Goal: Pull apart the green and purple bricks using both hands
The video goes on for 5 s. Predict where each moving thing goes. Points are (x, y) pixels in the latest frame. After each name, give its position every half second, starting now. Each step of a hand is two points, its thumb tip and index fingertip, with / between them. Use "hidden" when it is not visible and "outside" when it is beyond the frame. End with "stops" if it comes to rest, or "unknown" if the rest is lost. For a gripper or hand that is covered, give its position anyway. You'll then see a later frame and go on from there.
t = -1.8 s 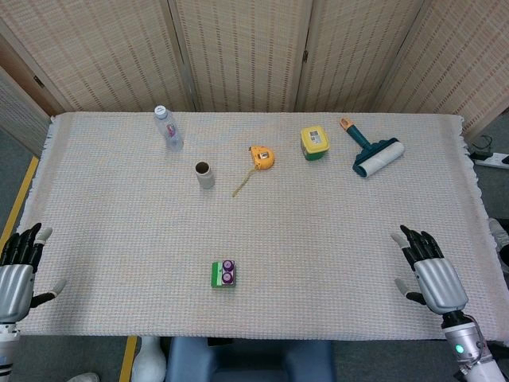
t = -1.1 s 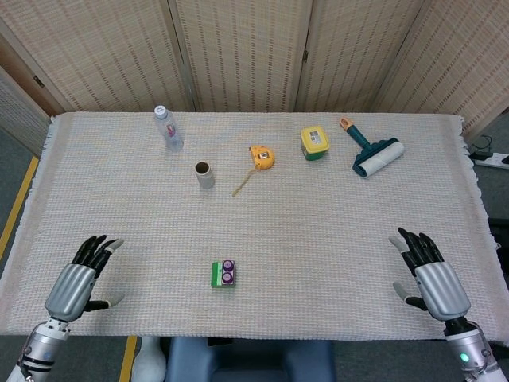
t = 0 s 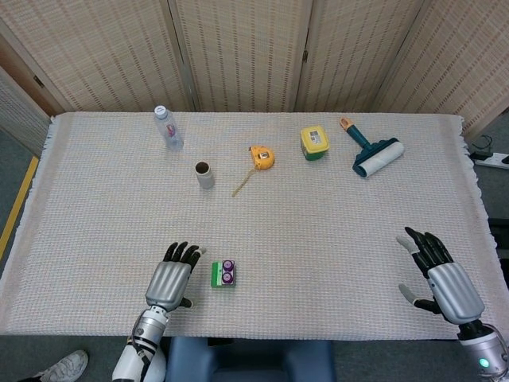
purple brick: (228, 272) (228, 272) (228, 272) (228, 272) (228, 272) (228, 272) (224, 270) (218, 264) (213, 254) (215, 248) (223, 247)
green brick: (223, 275) (223, 275) (223, 275) (223, 275) (223, 275) (223, 274) (222, 272) (218, 266) (215, 256) (218, 250) (227, 247)
left robot hand: (196, 302)/(205, 250) (212, 300)/(225, 253) (222, 297)/(235, 253) (224, 294)/(234, 255) (228, 291)/(233, 256) (231, 288)/(233, 256) (228, 285)/(231, 254) (222, 280)/(224, 248) (219, 271)/(220, 237) (221, 265)/(222, 232) (229, 263)/(230, 230)
right robot hand: (399, 284)/(397, 236) (398, 286)/(395, 238) (399, 285)/(397, 238) (400, 285)/(397, 238) (401, 285)/(398, 237) (401, 284)/(398, 237) (392, 284)/(388, 237) (367, 283)/(362, 235) (324, 279)/(318, 232) (289, 276)/(278, 231) (282, 276)/(266, 232)

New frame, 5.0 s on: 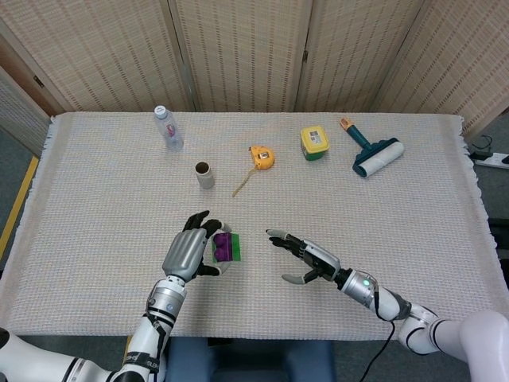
purple brick: (223, 247) (234, 252) (243, 256) (247, 256) (247, 255) (247, 251) (239, 244) (210, 243) (190, 244) stops
green brick: (227, 247) (237, 252) (246, 256) (250, 257) (251, 256) (258, 255) (273, 254) (324, 250) (355, 248) (350, 252) (346, 250)
left robot hand: (229, 263)/(230, 230) (239, 268)/(241, 235) (248, 272)/(249, 239) (252, 273)/(251, 239) (253, 272)/(252, 238) (254, 268)/(255, 235) (244, 261)/(247, 228) (214, 259)/(217, 228) (194, 259)/(196, 230) (189, 262)/(191, 222) (187, 259)/(192, 213)
right robot hand: (282, 276)/(266, 232) (270, 277)/(255, 233) (260, 277)/(249, 234) (256, 274)/(251, 237) (257, 273)/(254, 238) (262, 271)/(258, 239) (279, 271)/(268, 238) (333, 266)/(321, 232) (364, 264)/(352, 231) (359, 267)/(349, 229) (366, 262)/(353, 220)

